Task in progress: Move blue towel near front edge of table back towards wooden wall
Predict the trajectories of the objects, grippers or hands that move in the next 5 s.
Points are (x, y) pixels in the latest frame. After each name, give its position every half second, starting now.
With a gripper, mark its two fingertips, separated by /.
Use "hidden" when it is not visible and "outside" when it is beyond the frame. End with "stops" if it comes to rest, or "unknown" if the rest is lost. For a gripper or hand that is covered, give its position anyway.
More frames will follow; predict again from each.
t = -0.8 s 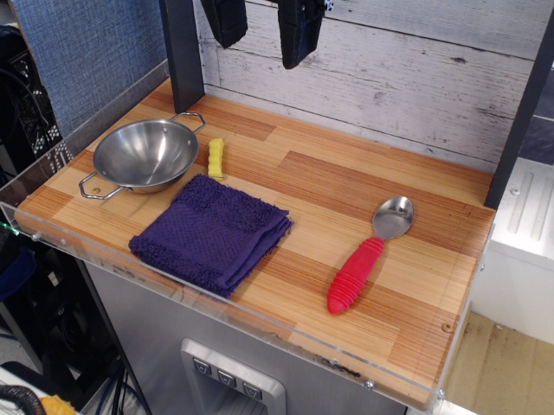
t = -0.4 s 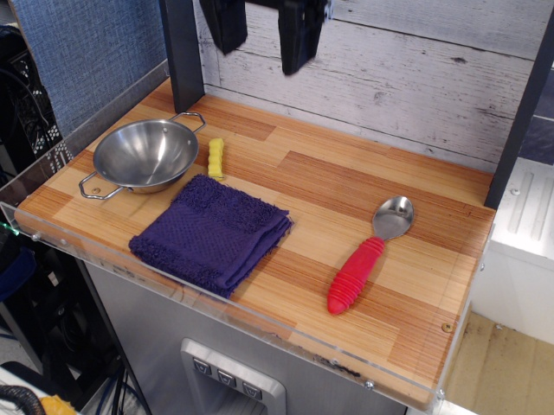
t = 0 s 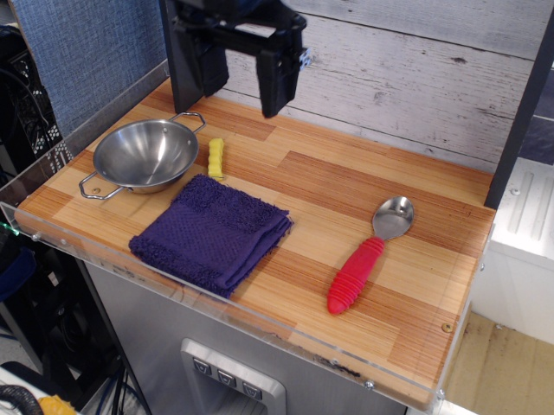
dark blue folded towel: (211, 233) (211, 233) (211, 233) (211, 233) (209, 234) (207, 235) (205, 235) (210, 229) (243, 206) (286, 179) (308, 179)
yellow toy french fry: (216, 159) (216, 159) (216, 159) (216, 159) hidden hidden hidden hidden (229, 144) (229, 137) (229, 137)
black robot gripper: (211, 94)/(270, 117) (218, 126)/(273, 148) (225, 158)/(275, 180) (231, 190)/(277, 212) (225, 205)/(268, 227) (216, 215)/(256, 238) (211, 220)/(248, 245) (219, 213)/(254, 241) (247, 192)/(288, 216) (286, 160)/(331, 177) (304, 125)/(355, 146)

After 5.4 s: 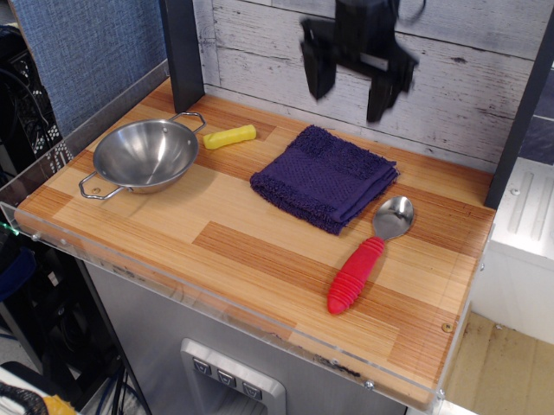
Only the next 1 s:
black robot gripper: (319, 98)/(374, 122) (308, 54)/(375, 68) (313, 41)/(381, 49)

